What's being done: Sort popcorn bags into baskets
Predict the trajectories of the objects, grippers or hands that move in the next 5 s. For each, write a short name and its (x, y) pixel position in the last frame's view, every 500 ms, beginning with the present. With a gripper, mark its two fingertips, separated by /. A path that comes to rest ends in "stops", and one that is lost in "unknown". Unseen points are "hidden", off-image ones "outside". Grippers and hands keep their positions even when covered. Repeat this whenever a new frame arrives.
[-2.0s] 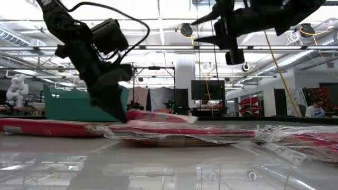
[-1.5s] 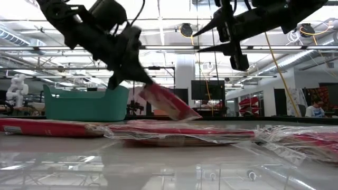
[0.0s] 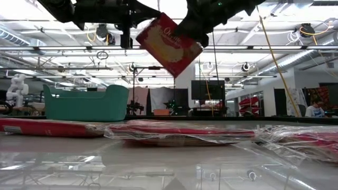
red and yellow popcorn bag: (170, 45) (171, 28) hidden hidden hidden hidden hidden (154, 21) (138, 34) (119, 49) (101, 67)
robot's left gripper: (161, 12)/(161, 12) outside outside outside (137, 6)/outside (140, 25)/(143, 7) (143, 26)/(145, 7) (149, 25)/(150, 17) (136, 23)/(136, 22) (114, 42)/(115, 42) (96, 62)/(97, 61)
robot's right gripper: (172, 35)/(174, 40) (177, 22)/(177, 23) outside outside (169, 3)/(169, 4) (163, 13)/(163, 14) (164, 11)/(164, 12) (165, 15)/(165, 16) (168, 21)/(170, 31) (173, 18)/(174, 27) (173, 20)/(174, 30)

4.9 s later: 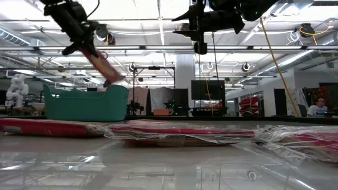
red and yellow popcorn bag: (102, 65) (97, 76) (94, 88) (95, 96) hidden hidden hidden hidden hidden hidden hidden
robot's left gripper: (98, 58)/(99, 57) (94, 75)/(96, 75) (90, 79)/(97, 76) (91, 73)/(101, 68) (109, 52)/(114, 43) (109, 38)/(112, 27) (124, 24)/(126, 7) (115, 1)/outside outside outside outside
robot's right gripper: (173, 20)/(173, 29) (173, 21)/(174, 30) (173, 17)/(174, 27) outside/(193, 8) outside/(230, 8) (277, 1)/(287, 20) outside outside outside outside outside

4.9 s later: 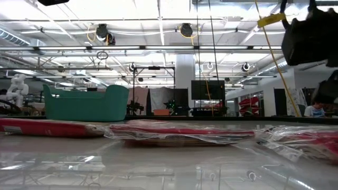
red plastic-wrapped popcorn bag: (314, 142) (306, 130) (298, 117) (292, 130) (292, 130) (291, 129) (289, 129) (288, 126) (288, 121) (290, 127) (290, 131)
red plastic-wrapped popcorn bag: (181, 134) (175, 134) (169, 134) (169, 134) (169, 134) (169, 134) (169, 133) (168, 133) stops
robot's left gripper: outside outside (103, 7)/outside (116, 24)/(117, 9) (121, 33)/(123, 20) (123, 30)/(126, 16) (128, 29)/(132, 16) (135, 33)/(142, 22) (176, 36)/(183, 20) (182, 42)/(190, 23) (181, 39)/(189, 19)
robot's right gripper: outside outside (280, 86)/(280, 86) (231, 52)/(231, 52) (270, 82)/(270, 90) (295, 110)/(278, 117) (305, 133)/(297, 135) (281, 118)/(281, 118) (277, 84)/(277, 84) (302, 95)/(296, 99) (308, 119)/(286, 126)

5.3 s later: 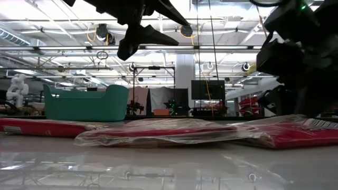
red plastic-wrapped popcorn bag: (290, 132) (282, 123) (275, 114) (267, 104) (261, 94) (225, 61) (178, 34) (153, 32) (151, 31) (151, 31) (149, 42)
red plastic-wrapped popcorn bag: (163, 133) (154, 129) (155, 130) (159, 132) stops
robot's left gripper: (179, 43)/(187, 24) (174, 51)/(183, 34) (189, 64)/(202, 38) (221, 93)/(237, 67) (236, 74)/(237, 72) (217, 32)/(217, 30) (165, 12)/(165, 12) (148, 17)/(148, 17) (146, 16)/(146, 16) (146, 17)/(146, 17) (143, 32)/(142, 33)
robot's right gripper: (300, 137)/(287, 140) (261, 111)/(261, 111) (246, 82)/(246, 82) (240, 71)/(239, 71) (231, 60)/(231, 60) (224, 27)/(223, 34) (208, 6)/(209, 13) outside (164, 6)/(161, 23) (165, 12)/(161, 28) (165, 12)/(161, 28)

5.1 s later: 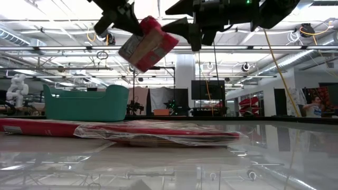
red plastic-wrapped popcorn bag: (148, 45) (151, 41) (155, 41) (159, 31) (157, 14) (152, 2) (153, 0) (151, 0) (132, 21) (112, 43) (100, 67)
robot's left gripper: (144, 33)/(144, 34) (147, 32)/(147, 33) (156, 24)/(155, 26) (136, 18)/(140, 19) (101, 1)/outside (101, 7)/outside (136, 12)/outside outside (124, 13)/(124, 12) (105, 37)/(105, 37) (93, 61)/(94, 60)
robot's right gripper: (165, 14)/(162, 28) (166, 29)/(165, 41) (165, 34)/(165, 36) (171, 28)/(171, 28) (169, 9)/(169, 10) outside outside outside (168, 4)/(171, 20) (169, 9)/(172, 25) (167, 3)/(170, 21)

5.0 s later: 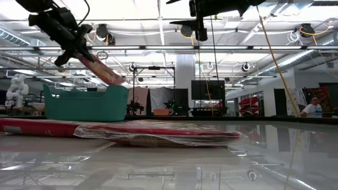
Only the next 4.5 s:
red plastic-wrapped popcorn bag: (99, 68) (96, 82) (93, 92) (91, 100) (91, 100) (91, 100) (92, 98) stops
robot's left gripper: (93, 63)/(94, 62) (92, 74)/(93, 73) (88, 79)/(94, 75) (94, 76)/(102, 70) (88, 91)/(92, 89) (98, 99)/(101, 98) (100, 95)/(103, 94) (120, 68)/(122, 66) (95, 66)/(98, 56) (30, 99)/(45, 85)
robot's right gripper: (167, 3)/(170, 21) (167, 4)/(170, 22) (167, 4)/(170, 22) (167, 4)/(170, 22) (167, 4)/(171, 22) (167, 3)/(170, 21) (167, 4)/(171, 22) (168, 7)/(172, 25) (176, 9)/(179, 29) (195, 1)/(198, 26)

